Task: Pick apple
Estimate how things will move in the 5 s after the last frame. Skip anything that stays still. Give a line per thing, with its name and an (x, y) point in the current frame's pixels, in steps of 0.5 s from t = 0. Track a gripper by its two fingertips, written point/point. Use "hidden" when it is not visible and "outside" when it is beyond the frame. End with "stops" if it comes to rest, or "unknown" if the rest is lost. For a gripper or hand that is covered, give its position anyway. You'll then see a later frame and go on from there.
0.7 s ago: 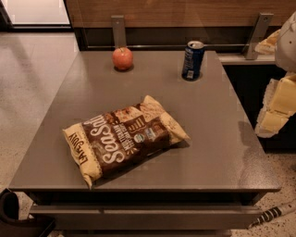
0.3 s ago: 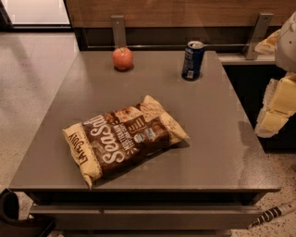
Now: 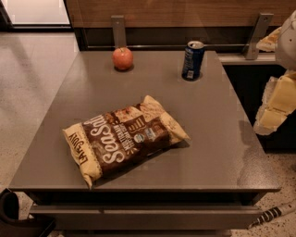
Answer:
robot gripper: (261, 131)/(257, 46) (235, 123)/(250, 44) (206, 110)/(236, 40) (181, 93)/(222, 32) (168, 73)/(219, 20) (160, 68)/(212, 18) (153, 63)/(205, 17) (143, 60)/(195, 18) (128, 62)/(177, 26) (120, 64)/(164, 35) (117, 66)/(157, 39)

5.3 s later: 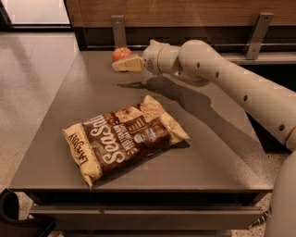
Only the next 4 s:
red apple: (123, 59) (121, 59) (119, 59) (117, 59) (115, 59) (114, 59) (115, 56) (116, 50) (117, 44)
robot gripper: (114, 67)/(152, 41) (110, 66)/(142, 44) (106, 65)/(132, 48) (104, 64)/(123, 51) (105, 65)/(119, 53) (104, 65)/(118, 54) (105, 62)/(118, 50) (106, 57)/(119, 45) (106, 53)/(121, 39)

